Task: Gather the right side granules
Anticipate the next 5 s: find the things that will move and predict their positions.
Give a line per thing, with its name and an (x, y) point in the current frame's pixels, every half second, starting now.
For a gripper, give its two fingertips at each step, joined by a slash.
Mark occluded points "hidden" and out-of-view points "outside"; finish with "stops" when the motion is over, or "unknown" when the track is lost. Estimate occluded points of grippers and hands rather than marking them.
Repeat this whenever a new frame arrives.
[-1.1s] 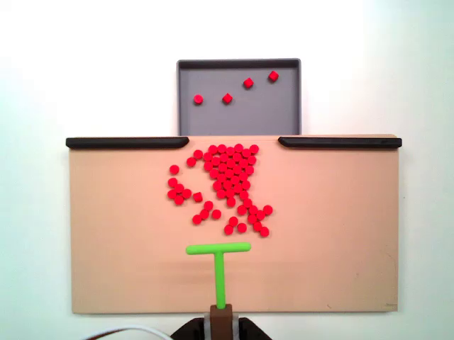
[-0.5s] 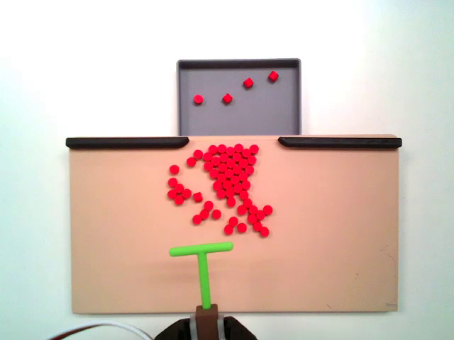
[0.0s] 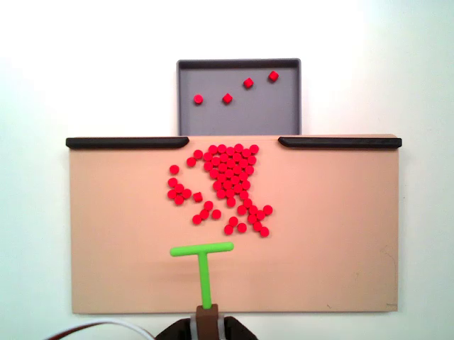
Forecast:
green T-shaped pusher with brown handle: (204, 283) (208, 282) (210, 282) (216, 282) (253, 290) (319, 314) (332, 290) (325, 263) (319, 251) (318, 238) (302, 231)
black robot gripper: (195, 318)/(219, 316) (198, 317)/(222, 315) (201, 317)/(225, 315) (208, 318)/(233, 315) (258, 324)/(280, 317) (347, 336)/(358, 325) (356, 314)/(365, 291) (348, 285)/(357, 262) (342, 271)/(351, 249) (341, 259)/(350, 238) (325, 253)/(335, 232)

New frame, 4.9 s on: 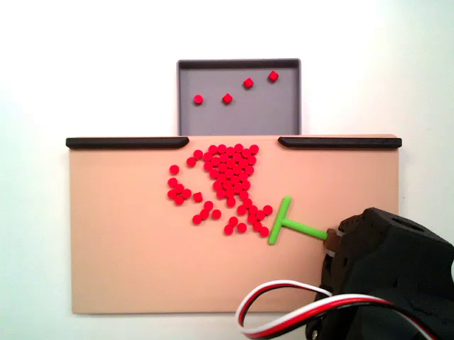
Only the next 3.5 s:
green T-shaped pusher with brown handle: (305, 229) (291, 233) (277, 229) (271, 231) (280, 251) (248, 273) (219, 277) (215, 278)
red granule: (265, 232) (252, 235) (237, 236) (227, 236) stops
red granule: (258, 227) (252, 227) (241, 226) (232, 225) stops
red granule: (253, 219) (248, 219) (237, 218) (230, 216) stops
red granule: (260, 215) (256, 215) (246, 214) (238, 211) stops
red granule: (268, 210) (263, 207) (251, 204) (242, 203) stops
red granule: (253, 210) (249, 210) (239, 210) (231, 208) stops
red granule: (242, 210) (239, 210) (231, 210) (222, 210) stops
red granule: (248, 203) (247, 203) (242, 201) (234, 199) stops
red granule: (242, 227) (240, 228) (233, 228) (223, 227) stops
red granule: (233, 222) (233, 221) (229, 221) (223, 220) stops
red granule: (228, 229) (228, 229) (224, 230) (216, 232) stops
black robot gripper: (328, 251)/(338, 230) (313, 256)/(323, 235) (300, 253)/(310, 233) (294, 256)/(304, 235) (297, 276)/(311, 258) (246, 302)/(269, 295) (207, 304)/(229, 305) (202, 306)/(225, 307)

